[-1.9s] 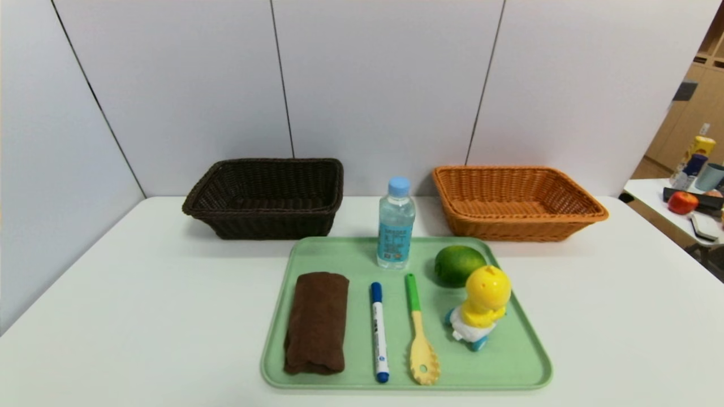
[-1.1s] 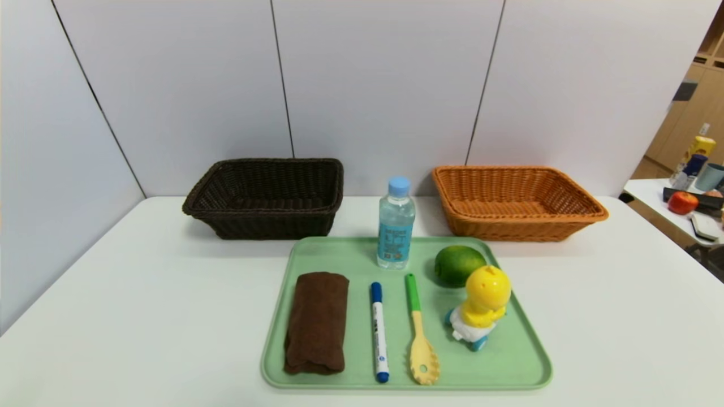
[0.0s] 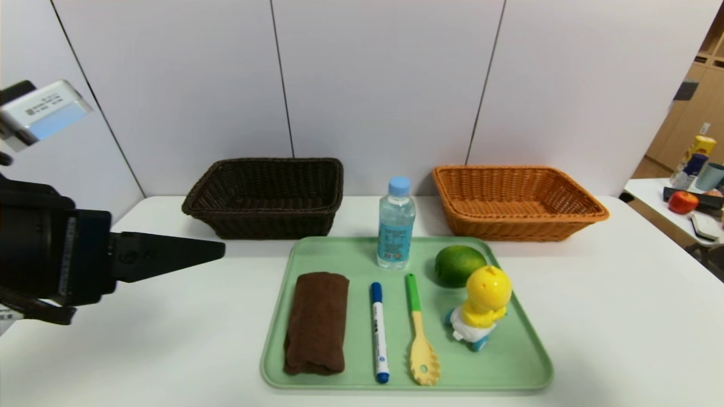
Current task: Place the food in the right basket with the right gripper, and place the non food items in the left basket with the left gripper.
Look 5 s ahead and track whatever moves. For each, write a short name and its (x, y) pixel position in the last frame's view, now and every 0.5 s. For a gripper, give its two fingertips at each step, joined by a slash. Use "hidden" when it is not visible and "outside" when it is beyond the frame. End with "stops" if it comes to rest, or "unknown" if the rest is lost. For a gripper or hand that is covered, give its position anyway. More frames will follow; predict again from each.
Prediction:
brown folded towel: (317, 322) (317, 322) (317, 322) (317, 322) (317, 322) (317, 322) (317, 323) (316, 320) (289, 242) (247, 164) (225, 152)
robot's left gripper: (158, 243)/(222, 250) (215, 260)/(280, 274) (247, 295)/(321, 298) (275, 296)/(346, 298) (286, 310)/(353, 314) (287, 321)/(351, 326) (290, 324)/(342, 328) (307, 324)/(320, 325) (306, 265)/(320, 263) (227, 153)/(238, 147) (219, 158)/(228, 153)
robot's right gripper: outside (610, 202)/(674, 212) (584, 242)/(647, 251) (586, 242)/(648, 250) (592, 245)/(655, 253) (590, 245)/(652, 254) (587, 245)/(648, 253) (587, 247)/(647, 255) (597, 260)/(659, 268) (592, 247)/(653, 255) (584, 236)/(643, 251)

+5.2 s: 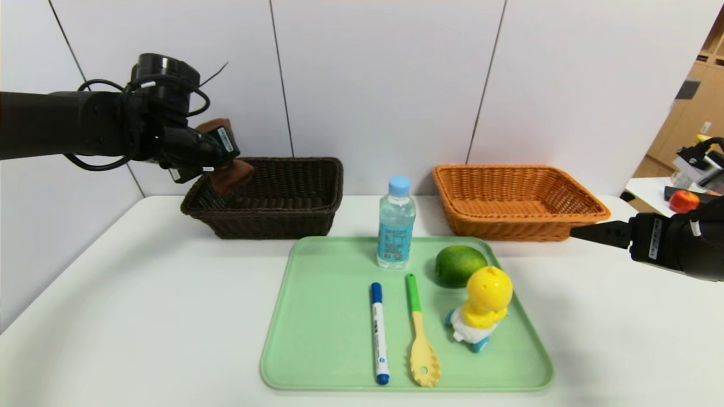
brown folded towel: (224, 156) (238, 184) (240, 188) hidden hidden hidden (240, 189) stops
robot's left gripper: (221, 166)/(229, 162) (218, 182)/(247, 168) (212, 175)/(250, 158) (269, 147)/(317, 129) (309, 184)/(374, 188) (359, 250)/(427, 277) (400, 293)/(470, 340) (423, 310)/(491, 366) (447, 307)/(513, 360) (449, 301)/(510, 348) (454, 294)/(516, 339)
robot's right gripper: (583, 235)/(642, 251) (583, 227)/(640, 248) (582, 236)/(641, 259) (591, 231)/(651, 254) (592, 227)/(651, 254) (593, 223)/(653, 249) (593, 207)/(651, 233) (583, 205)/(639, 230) stops

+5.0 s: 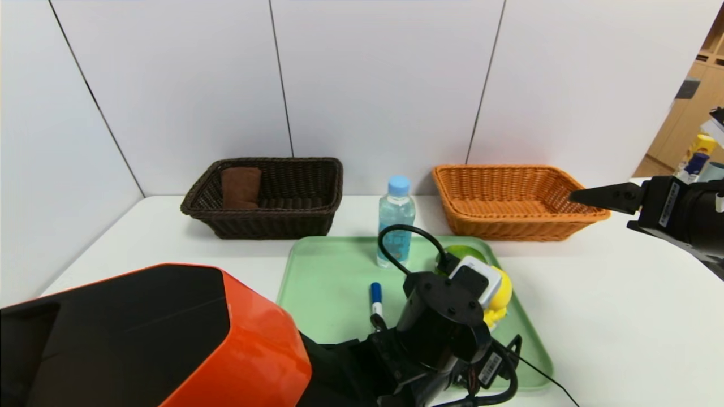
yellow duck toy: (480, 308) (480, 308) (480, 308) (478, 307) (482, 309) (493, 314) (485, 277) (447, 174) (389, 116) (300, 122) (263, 140)
robot's left gripper: (454, 294)/(516, 339) (456, 296)/(517, 340) (459, 293)/(520, 336) (458, 293)/(508, 328) (471, 299)/(497, 317) (482, 303)/(508, 322) (509, 300)/(543, 322) (530, 224)/(580, 245) (327, 97)/(356, 94) (257, 128)/(278, 124) (269, 163)/(288, 160)
robot's right gripper: (583, 200)/(640, 225) (583, 204)/(640, 229) (582, 206)/(638, 230) (581, 206)/(638, 231) (580, 210)/(636, 234) (580, 214)/(636, 238) (580, 215)/(637, 240) (580, 214)/(637, 239) (581, 213)/(638, 237) (580, 216)/(638, 239) (583, 218)/(643, 242)

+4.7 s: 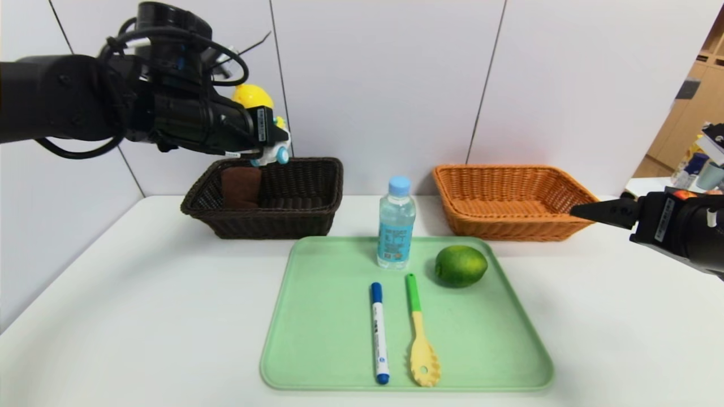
yellow duck toy: (259, 125) (267, 153) (274, 177) (282, 181) (287, 186) stops
robot's left gripper: (264, 143)/(284, 140) (271, 173)/(288, 170) (274, 188)/(290, 186) (273, 184)/(291, 182) (267, 184)/(298, 181) (238, 160)/(279, 154) (175, 172)/(229, 164) (131, 188)/(189, 181) (115, 196)/(172, 190) (118, 197)/(175, 193) (110, 203)/(168, 200)
robot's right gripper: (583, 216)/(642, 239) (583, 222)/(642, 245) (583, 223)/(643, 246) (570, 209)/(630, 234) (558, 189)/(619, 215) (560, 170)/(629, 201) (509, 208)/(583, 259) (460, 230)/(517, 279) (452, 244)/(503, 288) (446, 244)/(492, 286) (443, 248)/(487, 289)

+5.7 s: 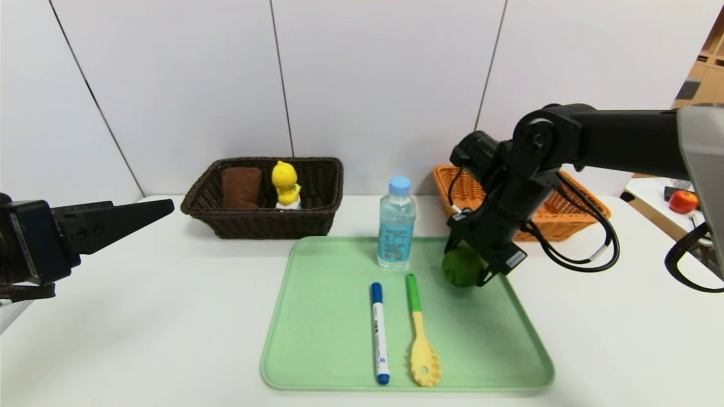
green lime: (463, 266) (501, 227) (540, 187) (565, 160) (543, 178) (531, 193) (518, 201) (505, 199) stops
robot's left gripper: (100, 211)/(158, 208) (95, 215)/(153, 213) (102, 216)/(160, 214) (105, 217)/(162, 215) (105, 218)/(163, 216) (106, 219)/(164, 218) (105, 224)/(163, 223) (104, 229)/(162, 229) (99, 241)/(158, 243) (90, 251)/(149, 253) (83, 261)/(142, 266)
robot's right gripper: (454, 254)/(480, 278) (467, 220)/(494, 253) (548, 121)/(565, 156) (554, 153)/(578, 174) (533, 173)/(554, 192) (526, 178)/(551, 200) (526, 165)/(558, 194) (482, 123)/(529, 162) (452, 210)/(521, 229) (398, 245)/(464, 255) (378, 255)/(439, 261)

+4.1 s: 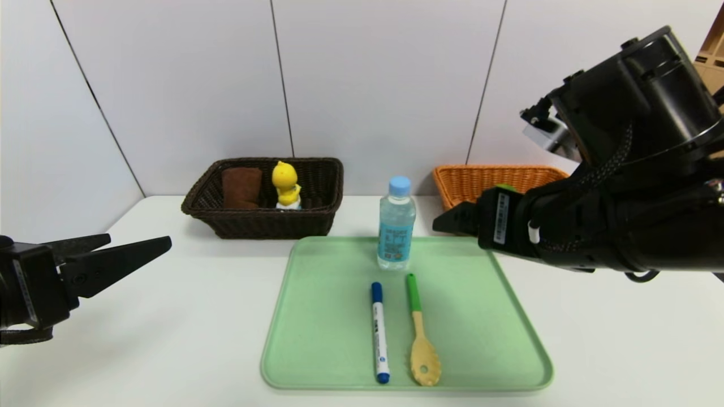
robot's left gripper: (98, 244)/(156, 246) (88, 253)/(147, 256) (83, 262)/(142, 267) (85, 268)/(144, 274) (88, 269)/(146, 274) (89, 269)/(147, 275) (89, 270)/(147, 276) (90, 271)/(148, 277) (91, 272)/(149, 278) (91, 277)/(150, 283) (90, 280)/(149, 286)
robot's right gripper: (442, 229)/(512, 245) (387, 247)/(451, 256) (380, 256)/(441, 260) (370, 244)/(427, 245) (366, 239)/(421, 236) (375, 238)/(427, 234) (372, 231)/(423, 227) (371, 230)/(421, 225) (371, 227)/(420, 223) (377, 226)/(412, 223) (382, 226)/(405, 224)

